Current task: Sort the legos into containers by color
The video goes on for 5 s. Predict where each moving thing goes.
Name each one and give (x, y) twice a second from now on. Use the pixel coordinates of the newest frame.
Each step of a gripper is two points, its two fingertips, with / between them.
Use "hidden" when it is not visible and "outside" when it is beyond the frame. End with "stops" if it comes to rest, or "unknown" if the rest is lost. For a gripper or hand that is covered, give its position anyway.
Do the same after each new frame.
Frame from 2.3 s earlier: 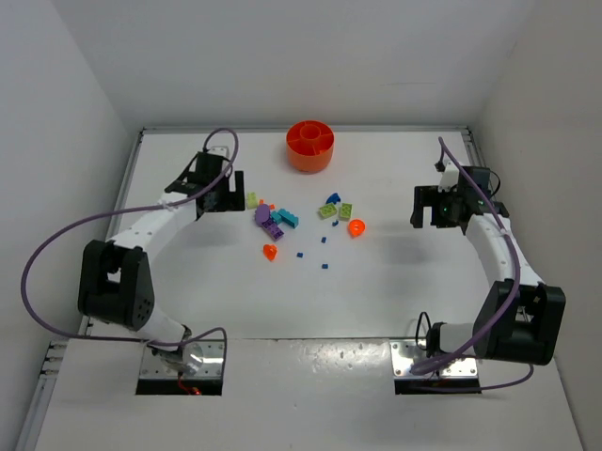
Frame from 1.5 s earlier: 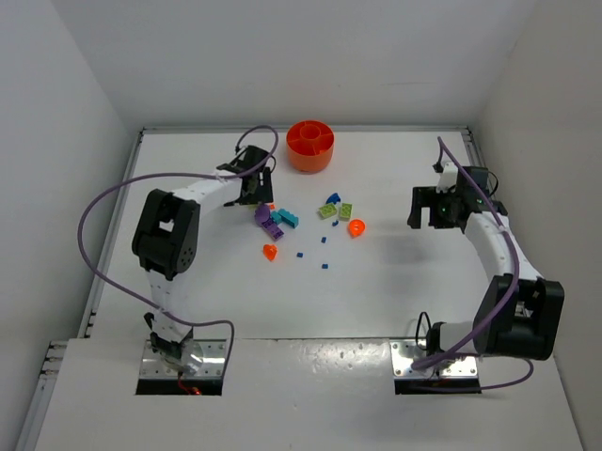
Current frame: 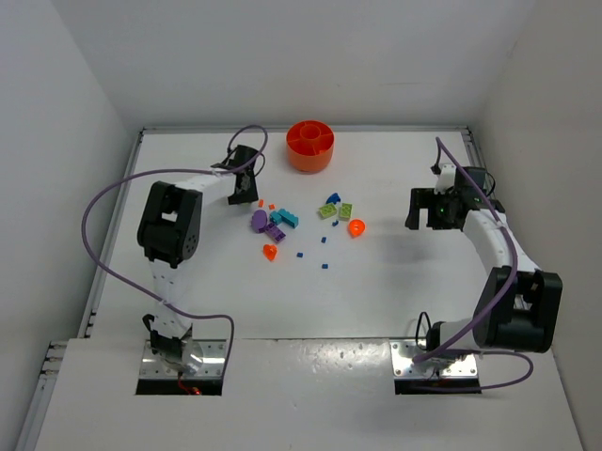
pale lime brick: hidden hidden (282, 204) (302, 213) (324, 222) (325, 211) (325, 199) (320, 155) (313, 132) (310, 132) hidden
purple rounded brick: (260, 221) (260, 222) (272, 230) stops
purple rectangular brick: (275, 233) (275, 234) (286, 243) stops
robot's left gripper: (239, 202)/(249, 201) (240, 206)/(250, 206) (263, 210)/(273, 215) (299, 225)/(307, 232) (312, 227)/(320, 235) (314, 228)/(322, 236) (290, 212)/(313, 230) (224, 189)/(255, 197) (214, 197)/(245, 202) (217, 201)/(247, 204) (218, 200)/(248, 204)
robot's right gripper: (406, 224)/(437, 223) (401, 224)/(430, 223) (366, 212)/(382, 212) (334, 215)/(344, 219) (324, 221)/(332, 227) (319, 226)/(323, 229) (323, 205)/(327, 205) (319, 146)/(323, 146) (310, 128)/(315, 128) (307, 134)/(312, 133) (303, 132)/(319, 130)

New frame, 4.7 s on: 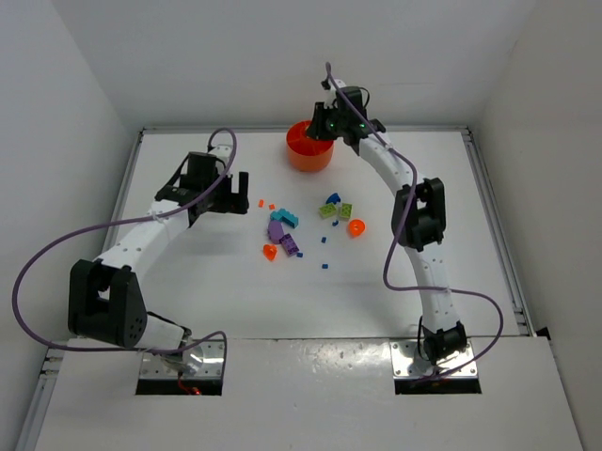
tiny blue tile: (335, 223) (335, 223) (335, 223) (335, 223) (335, 223) (335, 223) (335, 223) (331, 229) (321, 249) stops
tiny blue tile: (324, 240) (324, 240) (324, 240) (324, 240) (324, 240) (324, 240) (324, 240) (320, 240) (306, 240) (298, 241) (298, 241)
robot's right gripper: (308, 133)/(313, 132) (303, 133)/(318, 132) (333, 179)/(347, 170) (344, 213)/(356, 202) (342, 211)/(353, 203) (342, 205)/(351, 199) (347, 209)/(350, 207) (349, 210)/(349, 209) (350, 182)/(350, 182) (351, 211)/(357, 202) (350, 219)/(356, 209)

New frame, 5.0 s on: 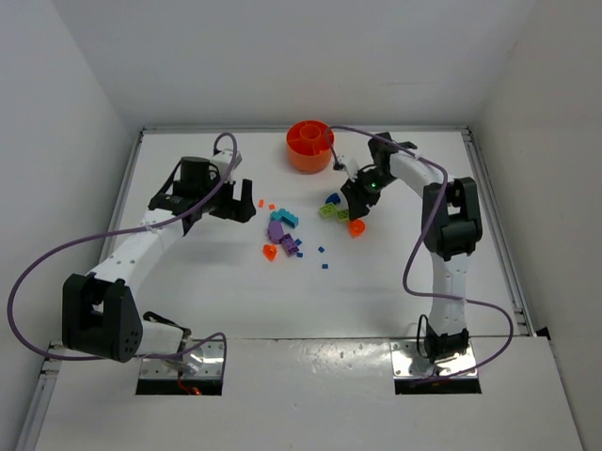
green square brick: (344, 215) (343, 214) (342, 214) (342, 214) (342, 213) (346, 206) (349, 173) hidden hidden hidden hidden
robot's left gripper: (228, 202)/(255, 211) (228, 202)/(255, 211) (228, 202)/(255, 211) (229, 203)/(256, 211) (229, 203)/(256, 212) (229, 204)/(256, 212) (221, 202)/(248, 209) (225, 190)/(250, 193) (215, 198)/(239, 197) stops
robot's right gripper: (351, 219)/(357, 209) (347, 225)/(352, 212) (345, 220)/(350, 204) (345, 224)/(349, 208) (346, 220)/(347, 212) (351, 216)/(353, 208) (353, 161)/(357, 152) (323, 122)/(328, 113) (312, 130)/(317, 121) (312, 132)/(317, 123) (311, 134)/(319, 120)

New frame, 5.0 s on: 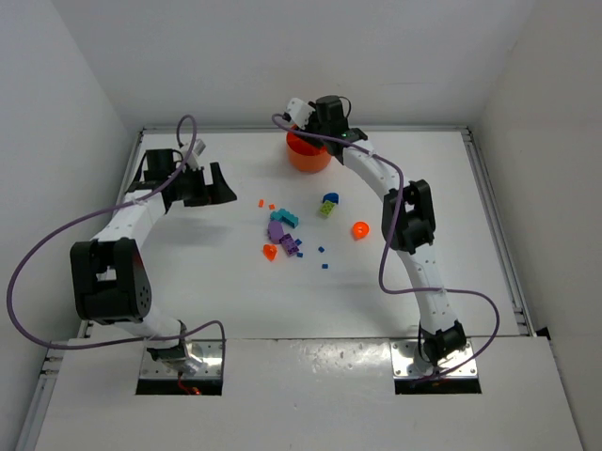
green square brick: (326, 209) (326, 209) hidden hidden hidden hidden hidden hidden (305, 158) (315, 128) (309, 127)
robot's left gripper: (213, 199)/(236, 197) (211, 203)/(234, 203) (205, 200)/(230, 201) (205, 203)/(230, 205) (204, 203)/(229, 205) (203, 206)/(228, 207) (203, 206)/(227, 207) (203, 206)/(228, 207) (204, 206)/(228, 207) (205, 210)/(229, 210) (206, 212)/(230, 212)
robot's right gripper: (311, 135)/(319, 121) (329, 163)/(343, 146) (324, 226)/(341, 210) (319, 231)/(335, 211) (318, 226)/(332, 206) (319, 218)/(330, 202) (328, 210)/(332, 205) (321, 209)/(323, 205) (305, 151)/(308, 149) (315, 125)/(318, 124) (310, 128)/(313, 128)

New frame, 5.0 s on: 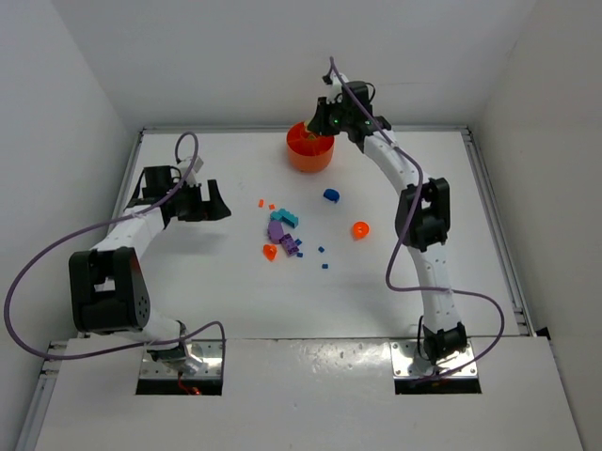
robot's left gripper: (206, 213)/(230, 212) (206, 213)/(230, 213) (195, 202)/(222, 205) (221, 202)/(248, 217) (256, 213)/(273, 225) (267, 203)/(284, 213) (269, 207)/(285, 217) (272, 215)/(282, 222) (274, 215)/(281, 220) (288, 169)/(296, 174) (299, 158)/(308, 161)
robot's right gripper: (310, 127)/(313, 127) (306, 133)/(317, 131) (316, 137)/(331, 133) (367, 196)/(387, 181) (361, 211)/(379, 200) (360, 213)/(379, 203) (360, 215)/(378, 205) (359, 217)/(377, 208) (351, 221)/(369, 213) (351, 220)/(369, 212) (355, 217)/(373, 210)

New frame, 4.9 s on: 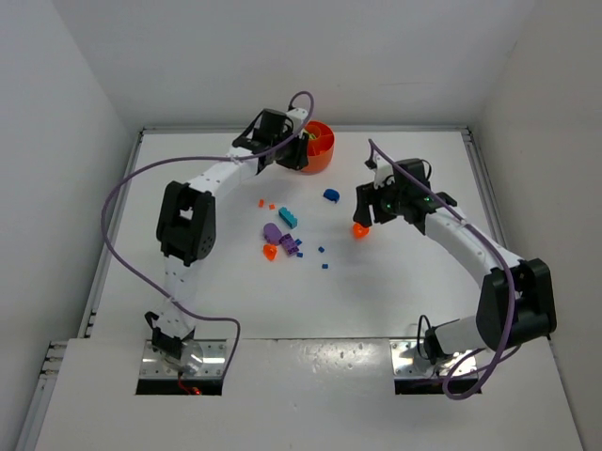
robot's left gripper: (299, 159)/(307, 163) (300, 150)/(308, 153) (298, 147)/(309, 151) (293, 143)/(311, 150) (276, 183)/(280, 200) (284, 206)/(283, 222) (291, 200)/(288, 217) (290, 207)/(287, 221) (285, 221)/(284, 227) (275, 151)/(277, 158) (286, 144)/(286, 151)

